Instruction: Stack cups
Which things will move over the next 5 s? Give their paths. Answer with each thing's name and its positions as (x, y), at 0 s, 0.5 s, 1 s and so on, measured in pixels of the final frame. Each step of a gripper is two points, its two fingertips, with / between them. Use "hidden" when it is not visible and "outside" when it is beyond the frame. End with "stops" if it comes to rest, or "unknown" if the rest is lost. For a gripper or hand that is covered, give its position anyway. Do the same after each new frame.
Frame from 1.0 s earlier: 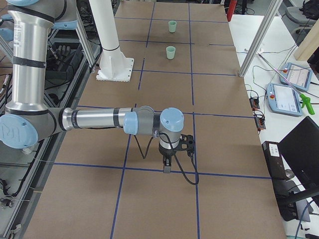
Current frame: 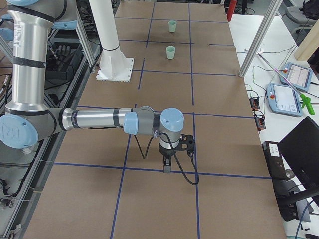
pale green cup: (172, 26) (172, 26) (172, 26) (172, 26) (172, 26) (173, 25) (175, 23) (177, 29) (177, 35) (175, 42) (173, 44)
right gripper: outside outside (178, 16)/(178, 13) (175, 19)/(175, 17) (173, 23)/(173, 21) (173, 22)/(173, 20) (175, 20)/(174, 19) (176, 25)/(176, 24) (177, 31)/(176, 30) (174, 37)/(173, 36) (172, 39)/(171, 38)

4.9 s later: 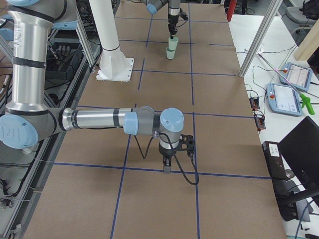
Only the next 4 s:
pale green cup: (173, 43) (172, 46) (171, 48) stops

